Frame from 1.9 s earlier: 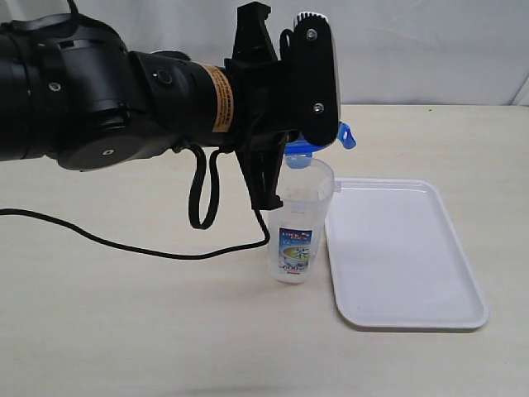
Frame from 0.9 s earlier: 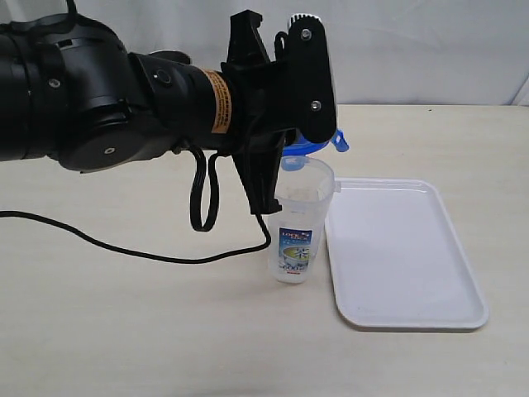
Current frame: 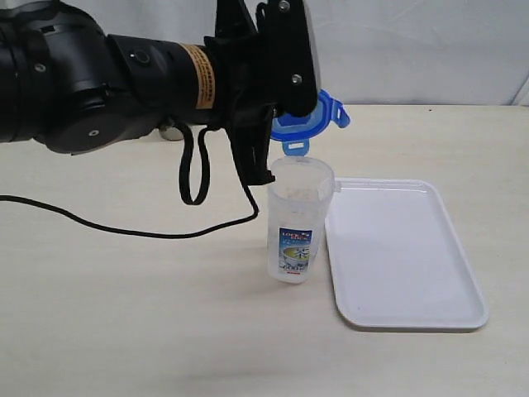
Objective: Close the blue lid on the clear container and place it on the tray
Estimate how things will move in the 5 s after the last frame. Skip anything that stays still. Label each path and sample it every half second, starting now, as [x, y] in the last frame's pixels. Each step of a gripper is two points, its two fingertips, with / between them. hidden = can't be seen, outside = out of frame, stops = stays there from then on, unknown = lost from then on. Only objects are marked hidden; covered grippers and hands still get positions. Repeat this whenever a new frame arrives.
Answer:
blue lid: [298, 113] [311, 115] [311, 124] [306, 132] hidden hidden hidden hidden hidden hidden hidden
robot's left gripper: [305, 87]/[305, 90] [318, 98]/[318, 101] [324, 118]/[324, 121] [318, 122]/[318, 124] [318, 139]/[318, 142] [310, 173]/[310, 175] [311, 184]/[311, 187] [312, 189]/[312, 192] [324, 181]/[325, 184] [316, 187]/[316, 190] [313, 192]/[313, 194]

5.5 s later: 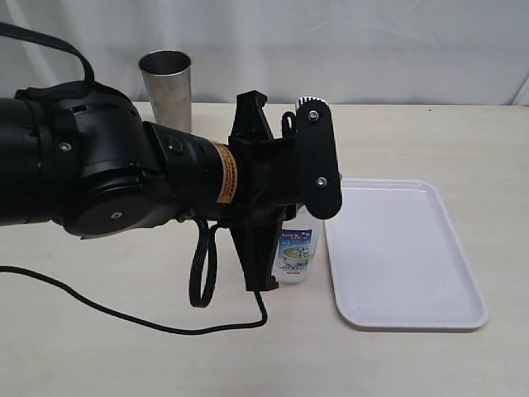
robot's left gripper: [305, 197]/[306, 200] [314, 194]/[314, 196] [314, 194]/[314, 196] [311, 204]/[312, 206] [313, 202]/[314, 205] [312, 196]/[312, 198] [309, 198]/[310, 201] [309, 198]/[310, 201] [313, 197]/[313, 199] [309, 201]/[309, 203] [322, 210]/[323, 213]

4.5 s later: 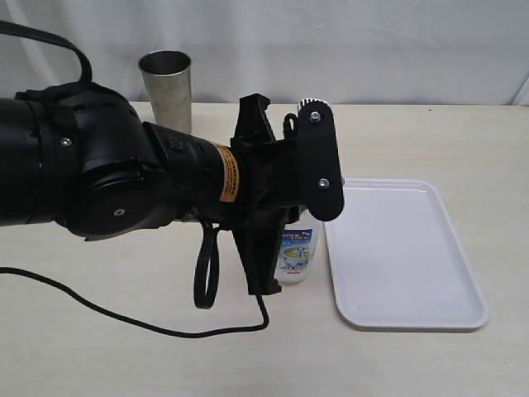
robot's left gripper: [309, 201]/[309, 203] [322, 210]/[323, 213] [319, 209]/[319, 212] [311, 203]/[311, 206] [314, 203]/[314, 206] [311, 206]/[311, 209] [311, 205]/[311, 210] [292, 179]/[301, 232] [217, 87]/[217, 87] [171, 131]/[171, 131] [173, 158]/[183, 178]

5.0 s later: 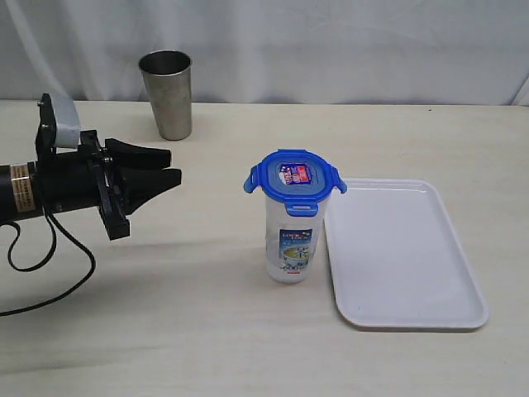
blue lid: [295, 179] [295, 179] [295, 179] [295, 179] [295, 179] [295, 179] [295, 179] [295, 179] [297, 177] [298, 177] [310, 181]
clear container with label: [294, 222] [294, 222] [294, 222] [294, 222] [294, 222] [294, 222] [294, 222] [294, 222] [296, 220] [297, 220] [306, 224]
robot's left gripper: [173, 158]/[183, 178] [209, 192]/[224, 233] [238, 204]/[252, 244] [249, 215]/[262, 255] [246, 212]/[261, 250] [245, 211]/[260, 250] [248, 212]/[262, 252] [256, 215]/[267, 257] [261, 204]/[273, 243] [278, 215]/[288, 256] [286, 222]/[293, 256]
robot's right gripper: outside outside outside outside [462, 149]/[466, 149] [447, 126]/[449, 126] [428, 191]/[429, 190] [373, 206]/[373, 204] [370, 201]/[371, 200] stops

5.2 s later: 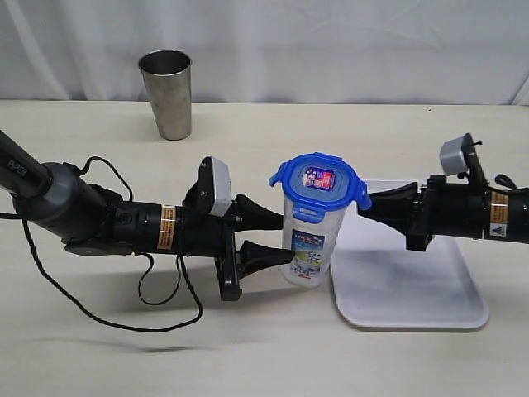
blue lid: [320, 184] [319, 184] [313, 175] [308, 165] [308, 165] [308, 165] [308, 165] [307, 164] [286, 151] [253, 133] [250, 131]
clear container with label: [313, 227] [313, 226] [308, 217] [303, 207] [303, 207] [303, 207] [303, 207] [302, 205] [282, 193] [251, 175] [249, 173]
robot's left gripper: [287, 224]/[295, 257] [286, 223]/[293, 258] [277, 215]/[287, 247] [261, 199]/[279, 248] [278, 201]/[295, 251] [299, 201]/[314, 254] [305, 187]/[324, 238] [301, 189]/[319, 235] [300, 192]/[316, 235] [248, 169]/[268, 203] [246, 167]/[267, 201]
robot's right gripper: [357, 207]/[358, 205] [335, 216]/[336, 215] [330, 215]/[331, 213] [332, 209]/[334, 208] [332, 209]/[334, 208] [332, 209]/[334, 208] [332, 209]/[334, 208] [332, 209]/[334, 208] [333, 209]/[334, 208] [342, 177]/[354, 173] [301, 115]/[325, 115]

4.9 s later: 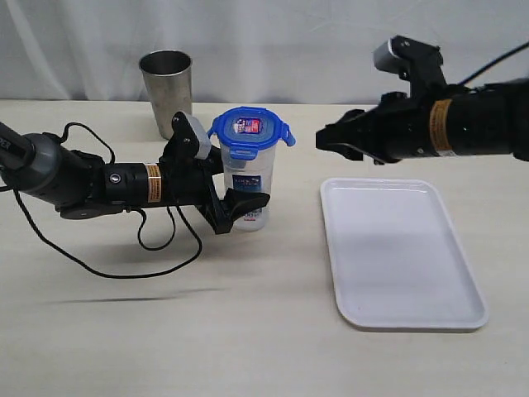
blue lid: [250, 131] [250, 131] [249, 130] [248, 128] [245, 127] [239, 125] stops
clear container with label: [249, 173] [249, 173] [248, 171] [247, 169] [246, 168] [240, 164] stops
robot's left gripper: [246, 167]/[267, 201] [246, 167]/[266, 201] [245, 164]/[266, 197] [244, 164]/[265, 197] [243, 163]/[265, 196] [240, 161]/[262, 194] [235, 160]/[258, 191] [236, 161]/[258, 193] [239, 163]/[260, 196] stops
robot's right gripper: [313, 133]/[336, 133] [263, 74]/[286, 80] [389, 56]/[421, 53] [274, 94]/[302, 103] [254, 129]/[282, 138] [250, 132]/[271, 140] [240, 137]/[257, 146] [235, 144]/[260, 156] [263, 134]/[291, 146] [259, 123]/[285, 130] [269, 145]/[300, 152]

